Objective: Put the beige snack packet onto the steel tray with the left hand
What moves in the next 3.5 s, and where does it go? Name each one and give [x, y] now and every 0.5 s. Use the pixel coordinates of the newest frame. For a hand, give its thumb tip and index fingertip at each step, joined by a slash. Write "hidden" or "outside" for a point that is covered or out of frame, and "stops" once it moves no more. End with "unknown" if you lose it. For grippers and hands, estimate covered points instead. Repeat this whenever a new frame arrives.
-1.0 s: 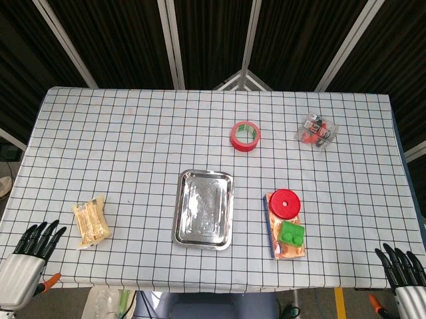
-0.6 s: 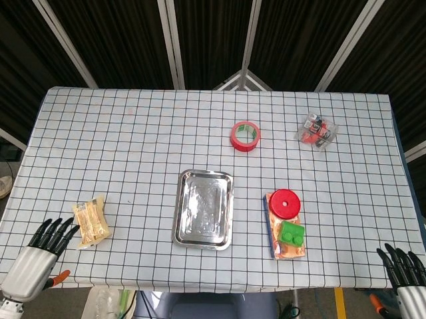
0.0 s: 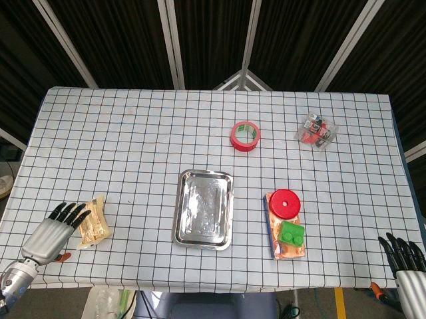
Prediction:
beige snack packet: [91, 222] [93, 221] [91, 220] [92, 218] [140, 200] [196, 196] [212, 194] [212, 194]
left robot hand: [71, 255]/[91, 211] [85, 245]/[106, 204] [87, 243]/[105, 203] [87, 235]/[102, 200] [135, 216]/[151, 182] [191, 214]/[212, 178] [197, 219]/[222, 180] [183, 223]/[208, 187]
right robot hand: [372, 283]/[379, 237] [373, 283]/[379, 237] [373, 283]/[381, 237] [373, 284]/[380, 238] [371, 282]/[377, 236] [378, 278]/[387, 231] [380, 278]/[389, 232] [377, 280]/[385, 234]

